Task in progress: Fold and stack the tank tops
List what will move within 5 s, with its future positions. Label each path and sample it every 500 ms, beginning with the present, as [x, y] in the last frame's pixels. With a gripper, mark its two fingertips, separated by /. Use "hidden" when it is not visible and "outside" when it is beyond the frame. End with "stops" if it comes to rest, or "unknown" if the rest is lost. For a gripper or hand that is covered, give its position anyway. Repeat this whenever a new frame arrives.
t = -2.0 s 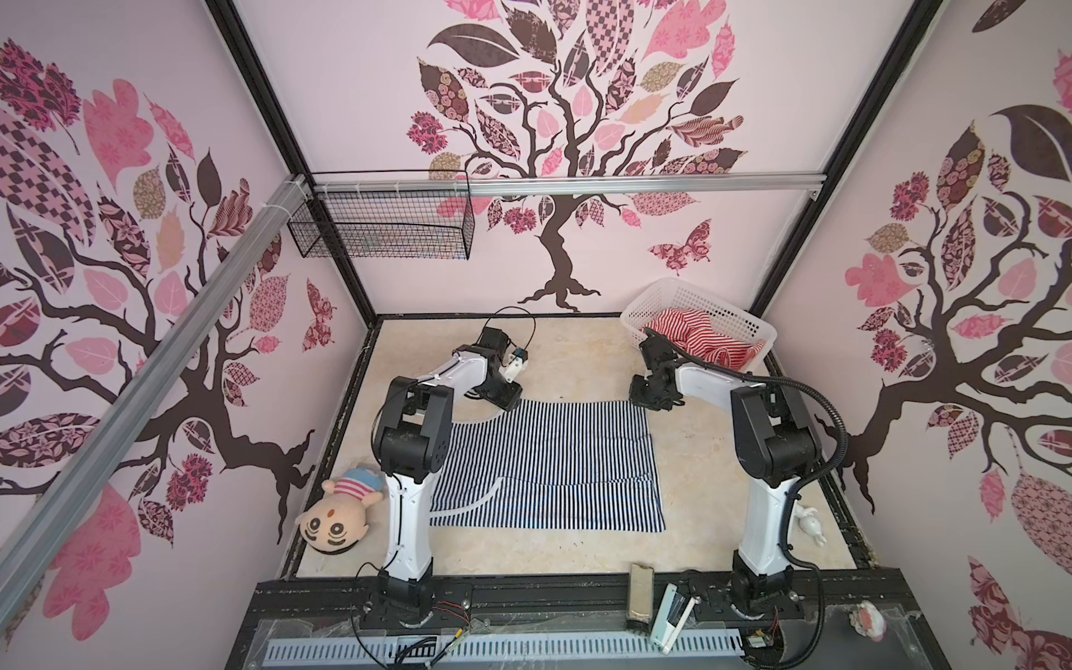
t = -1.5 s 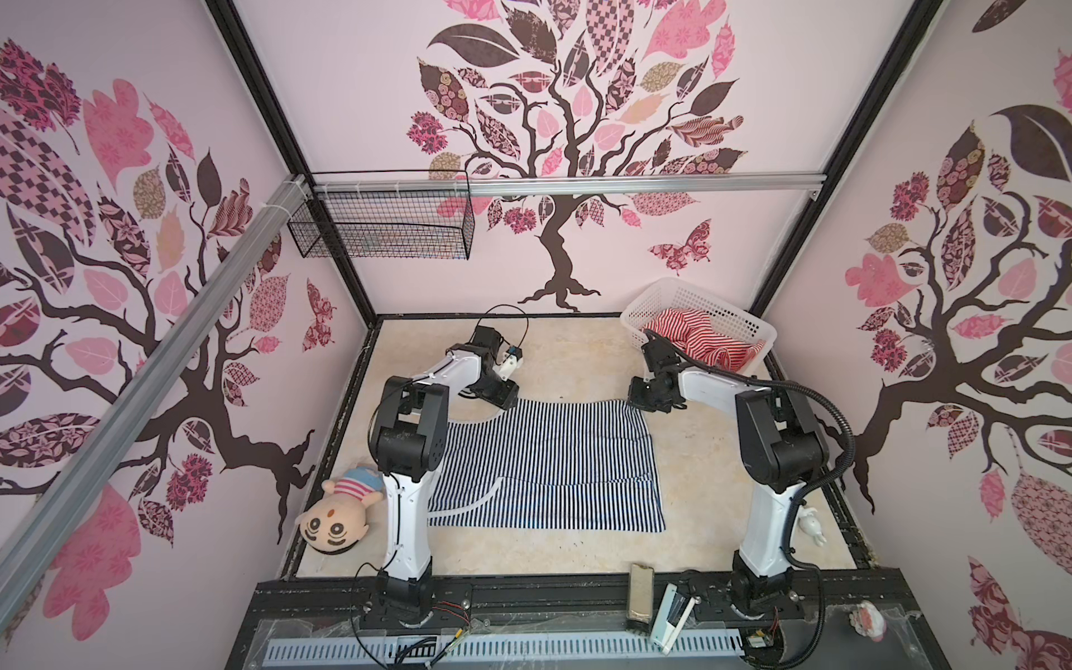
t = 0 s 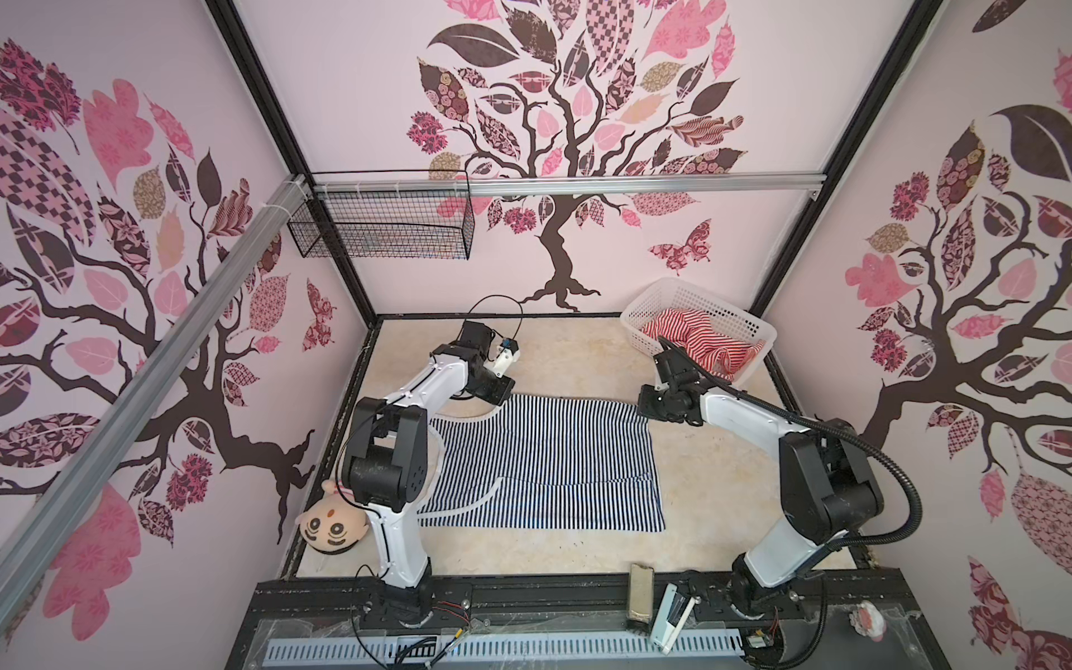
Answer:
navy and white striped tank top: [544, 466] [544, 473] [543, 481] [543, 483] [543, 486] [543, 486] [543, 486] [543, 486] [543, 485] [548, 469] [556, 444]
left gripper: [501, 404]/[509, 395] [498, 426]/[506, 417] [495, 448]/[503, 438] [494, 458]/[502, 449] [492, 471]/[501, 463] [494, 476]/[502, 467] [502, 476]/[512, 467] [497, 471]/[506, 462] [488, 459]/[497, 451] [502, 429]/[511, 420] [529, 387]/[539, 377]
right gripper: [640, 407]/[647, 415] [645, 424]/[651, 432] [651, 441]/[656, 449] [650, 455]/[656, 464] [649, 458]/[655, 466] [651, 459]/[657, 469] [638, 460]/[645, 472] [637, 471]/[646, 480] [633, 464]/[642, 473] [626, 463]/[634, 474] [619, 474]/[628, 485]

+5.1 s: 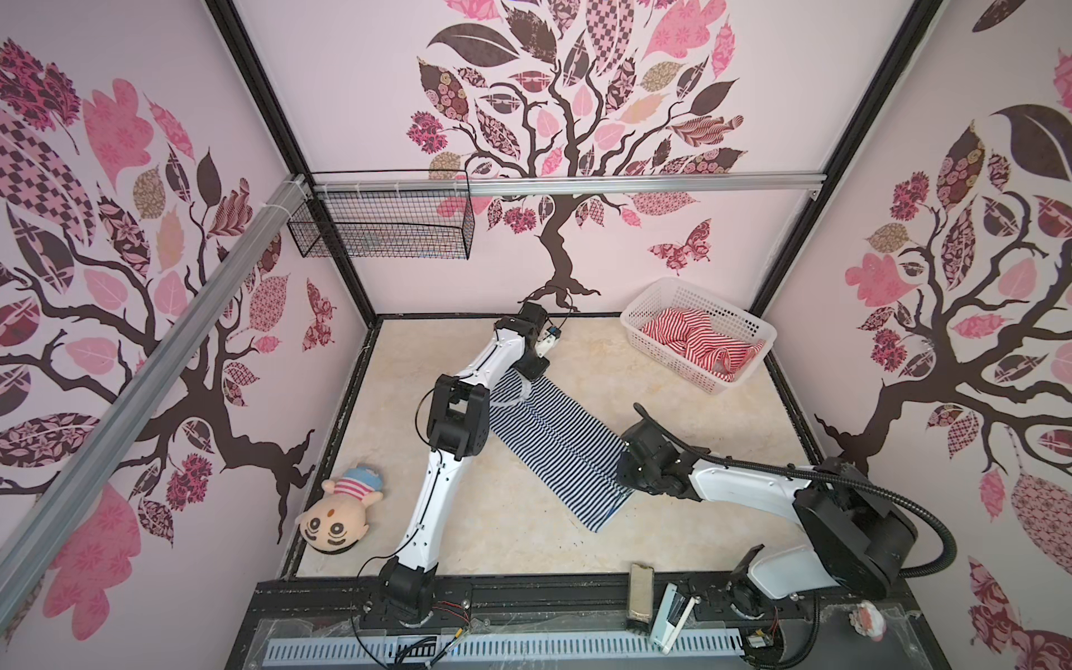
left gripper: [534, 379]/[544, 368] [518, 375]/[528, 367] [494, 429]/[504, 419] [498, 427]/[508, 419] [496, 445]/[507, 435] [492, 467]/[504, 455] [484, 488]/[499, 474] [481, 497]/[497, 481] [483, 506]/[500, 491] [493, 529]/[509, 519] [499, 537]/[514, 529]
right gripper: [618, 476]/[626, 487] [585, 501]/[593, 513] [596, 479]/[606, 491] [599, 487]/[609, 498] [599, 500]/[608, 510] [598, 513]/[606, 523] [595, 521]/[602, 531] [590, 520]/[596, 530] [594, 521]/[600, 532] [599, 521]/[606, 531] [603, 520]/[610, 530]

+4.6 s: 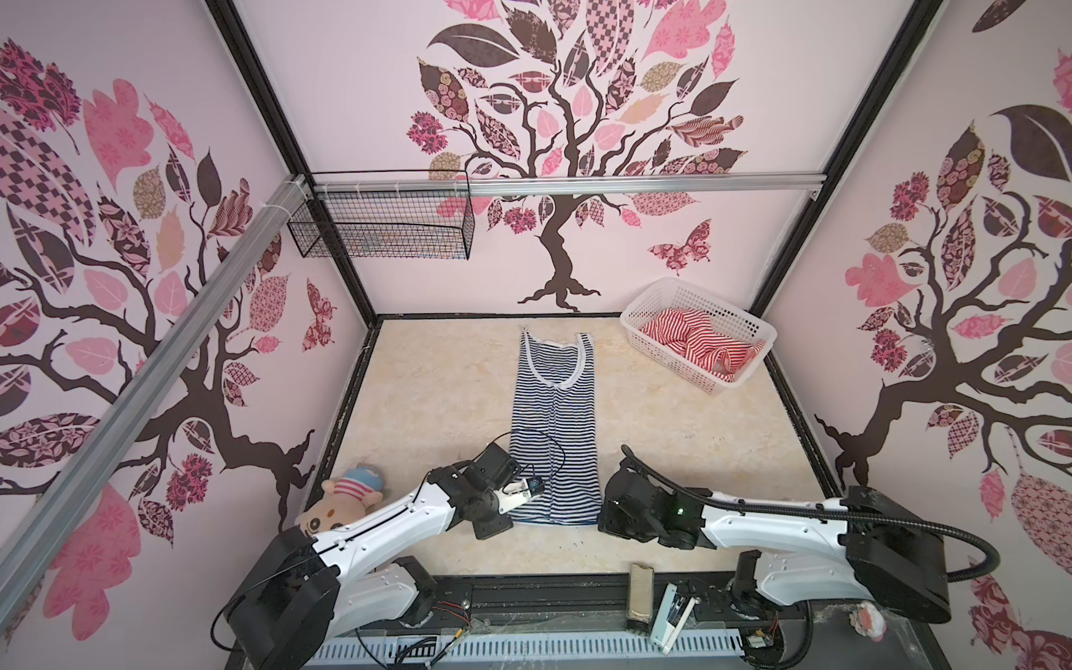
left gripper: [496, 534]/[511, 526] [500, 538]/[515, 530] [506, 539]/[521, 533] [514, 538]/[530, 531] [524, 529]/[540, 521] [523, 496]/[538, 487] [514, 447]/[527, 437] [513, 429]/[523, 419] [513, 419]/[522, 409] [513, 435]/[523, 424] [515, 460]/[525, 449]
right gripper: [600, 521]/[606, 531] [604, 520]/[611, 530] [608, 518]/[615, 528] [615, 512]/[621, 522] [630, 490]/[637, 500] [625, 454]/[632, 464] [607, 409]/[613, 419] [593, 396]/[601, 406] [589, 392]/[597, 401] [591, 417]/[599, 427] [592, 443]/[601, 453]

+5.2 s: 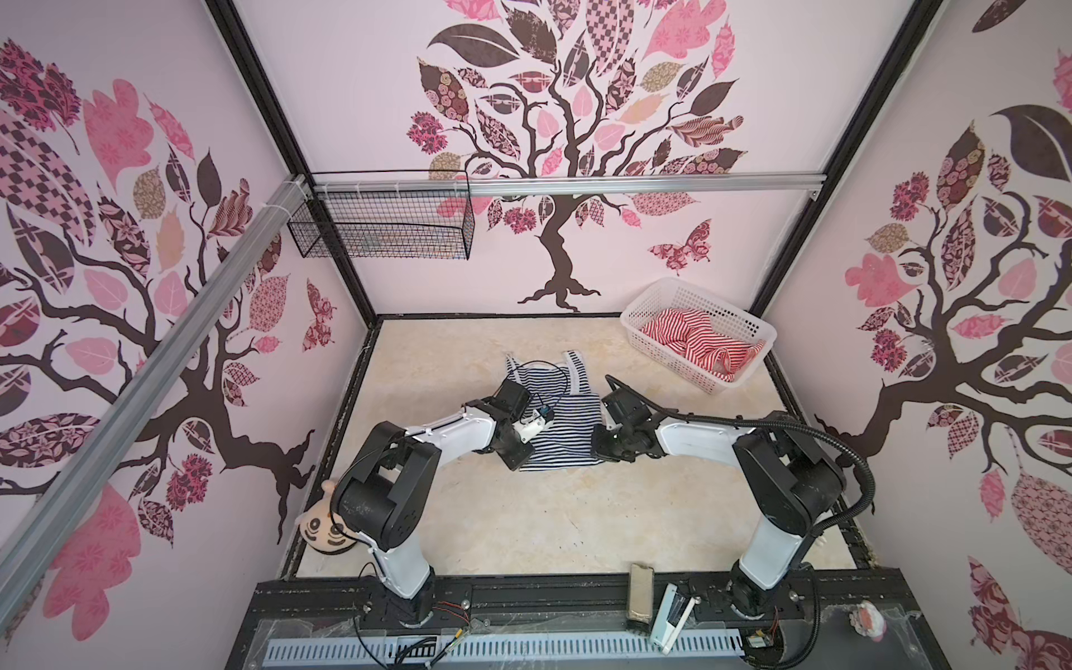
navy and white striped tank top: [558, 415] [556, 438] [565, 452] [566, 454] [566, 454] [568, 456] [566, 456] [566, 456] [568, 464] [590, 491] [588, 494]
left gripper: [516, 467]/[526, 457] [512, 492]/[523, 484] [502, 523]/[520, 514] [511, 527]/[529, 518] [523, 529]/[540, 521] [528, 529]/[544, 523] [526, 532]/[543, 526] [529, 531]/[544, 526] [541, 534]/[556, 528] [573, 551]/[586, 546] [549, 511]/[566, 506]
right gripper: [593, 447]/[601, 457] [600, 474]/[609, 482] [610, 486]/[618, 497] [614, 492]/[622, 504] [612, 501]/[620, 511] [616, 506]/[623, 516] [616, 506]/[623, 514] [616, 504]/[623, 514] [626, 494]/[633, 504] [647, 477]/[653, 487] [618, 452]/[625, 462]

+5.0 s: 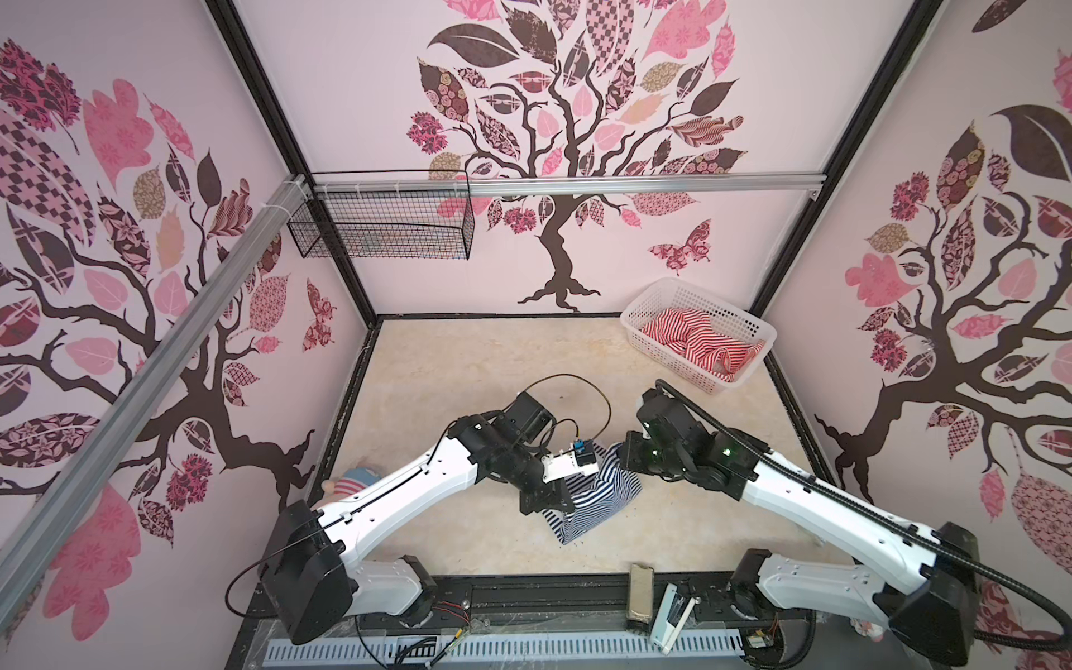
navy and white striped tank top: [588, 494] [585, 487] [580, 486] [569, 475] [566, 471] [562, 465] [560, 470] [559, 471] [534, 452] [491, 419] [482, 412]
left gripper: [549, 511]/[566, 506] [524, 487]/[538, 482] [514, 486]/[528, 477] [506, 471]/[519, 460] [505, 466]/[518, 453] [507, 461]/[519, 451] [502, 455]/[515, 443] [510, 490]/[523, 478] [486, 476]/[499, 467] [448, 438]/[460, 431] [491, 433]/[503, 424]
right gripper: [618, 452]/[625, 462] [598, 437]/[605, 446] [581, 437]/[590, 446] [583, 437]/[591, 446] [582, 438]/[591, 448] [577, 431]/[585, 440] [586, 439]/[595, 449] [599, 480]/[608, 490] [578, 467]/[586, 477] [542, 434]/[550, 444] [568, 442]/[576, 453]

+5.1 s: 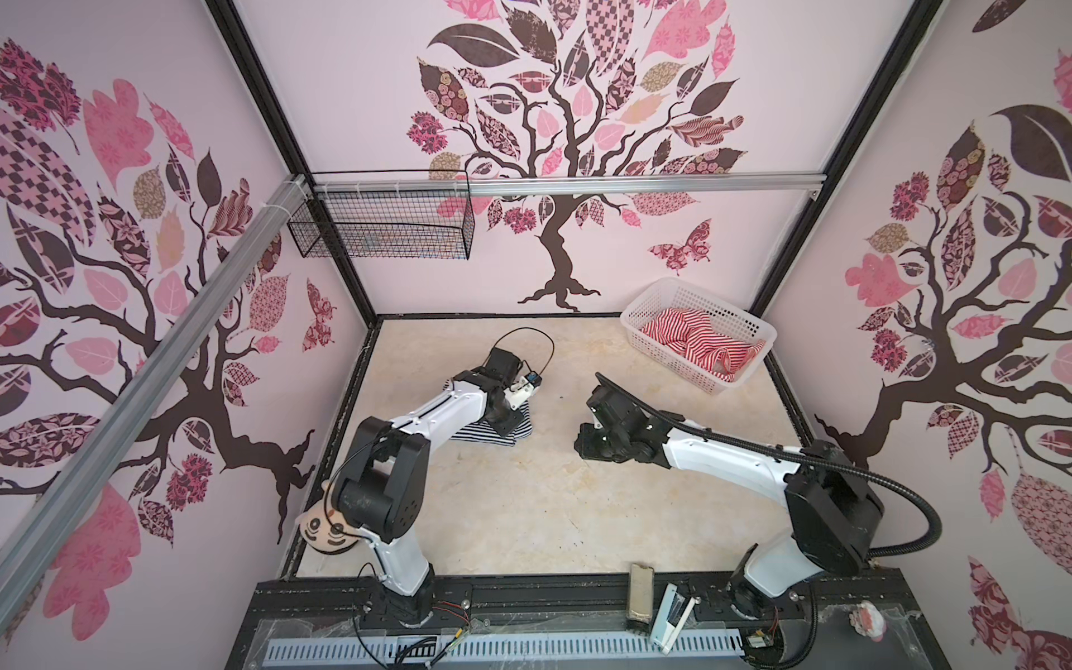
navy and white striped tank top: [482, 412] [474, 409] [451, 409] [428, 410] [417, 410] stops
white plastic basket: [697, 333] [697, 333] [697, 333] [697, 333] [697, 333] [697, 334] [698, 335] [690, 355] stops
red and white striped tank top: [697, 342] [697, 342] [697, 342] [697, 342] [697, 342] [696, 341] [694, 339] [688, 365] stops
left gripper: [504, 434]/[516, 424] [504, 435]/[518, 425] [480, 436]/[492, 426] [455, 437]/[467, 427] [465, 436]/[477, 425] [491, 442]/[503, 428] [498, 466]/[512, 452] stops
right gripper: [576, 446]/[585, 457] [601, 464]/[610, 476] [609, 457]/[617, 469] [617, 450]/[625, 463] [654, 410]/[663, 421] [696, 363]/[706, 372] [698, 363]/[710, 373] [665, 370]/[675, 379] [708, 358]/[720, 367] [715, 365]/[727, 372] [711, 369]/[723, 376]

